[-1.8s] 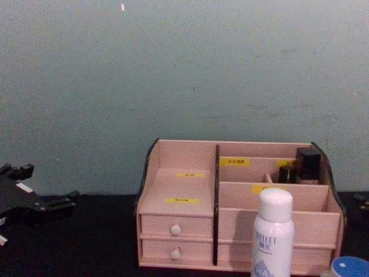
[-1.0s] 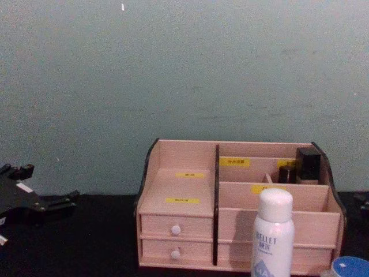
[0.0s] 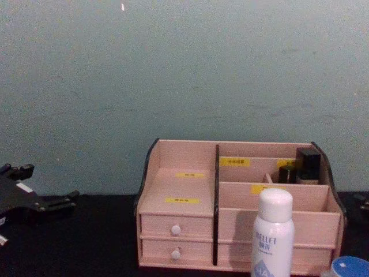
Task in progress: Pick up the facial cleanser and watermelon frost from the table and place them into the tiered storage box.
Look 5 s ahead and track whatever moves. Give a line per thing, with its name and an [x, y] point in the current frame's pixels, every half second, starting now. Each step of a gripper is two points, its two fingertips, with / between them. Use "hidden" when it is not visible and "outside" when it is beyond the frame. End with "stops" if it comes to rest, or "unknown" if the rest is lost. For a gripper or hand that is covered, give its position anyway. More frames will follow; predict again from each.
robot's right gripper: [360, 200]/outside [368, 191]/outside [367, 181]/outside [342, 232]/[368, 192] [308, 247]/[332, 212] [280, 251]/[305, 218] [262, 251]/[287, 220] [254, 255]/[280, 225] [254, 252]/[280, 224] [254, 252]/[280, 224] [258, 246]/[274, 228]

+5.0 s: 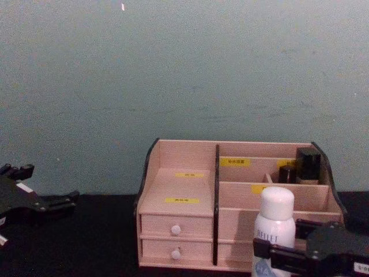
white spray bottle: [274, 248] [274, 246] [274, 203] [265, 147] [258, 126] [256, 125] [253, 132] [251, 141] [251, 146] [251, 151] [251, 154]
robot's right gripper: [258, 246]/[274, 228] [258, 245]/[274, 228] [260, 204]/[276, 190] [252, 133]/[270, 124] [241, 114]/[260, 107] [243, 117]/[262, 111] [241, 125]/[260, 119] [239, 135]/[258, 129] [238, 140]/[257, 134] [238, 147]/[257, 141] [238, 149]/[257, 143]

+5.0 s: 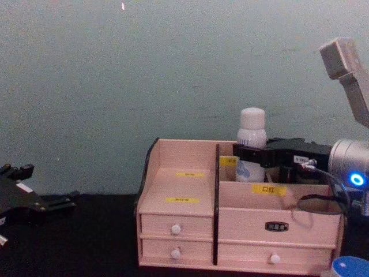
white spray bottle: [251, 154] [248, 161] stops
robot's right gripper: [238, 149]/[257, 143] [236, 150]/[259, 142] [232, 151]/[264, 141] [236, 133]/[269, 122] [269, 118]/[302, 106] [315, 149]/[347, 135] [345, 206]/outside [356, 256]/outside outside outside outside

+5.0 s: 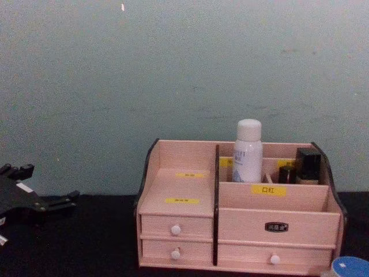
clear jar with blue lid: [349, 276] [349, 276] [349, 276] [349, 276] [349, 276] [349, 276] [349, 276] [351, 274] [350, 274] [342, 270] [321, 256]
robot's right gripper: outside outside outside outside outside outside outside outside/[366, 265] outside/[366, 265] outside/[359, 258] [314, 252]/[329, 230]

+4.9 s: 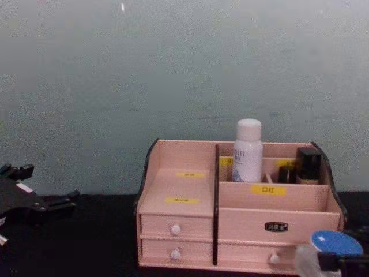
clear jar with blue lid: [330, 264] [285, 227] [243, 194] [213, 178] [198, 171] [192, 171] [190, 173] [188, 177] stops
robot's right gripper: [323, 260]/[339, 238] [277, 222]/[292, 201] [233, 187]/[249, 168] [200, 169]/[218, 154] [187, 164]/[207, 151] [182, 164]/[202, 152] [179, 168]/[199, 156] [179, 168]/[199, 156] [175, 170]/[203, 154] [180, 156]/[209, 139] [216, 163]/[243, 144]

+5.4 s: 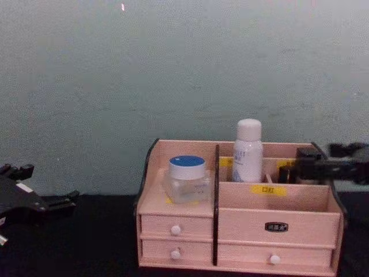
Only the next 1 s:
robot's right gripper: [305, 165]/[334, 149] outside [364, 186]/outside

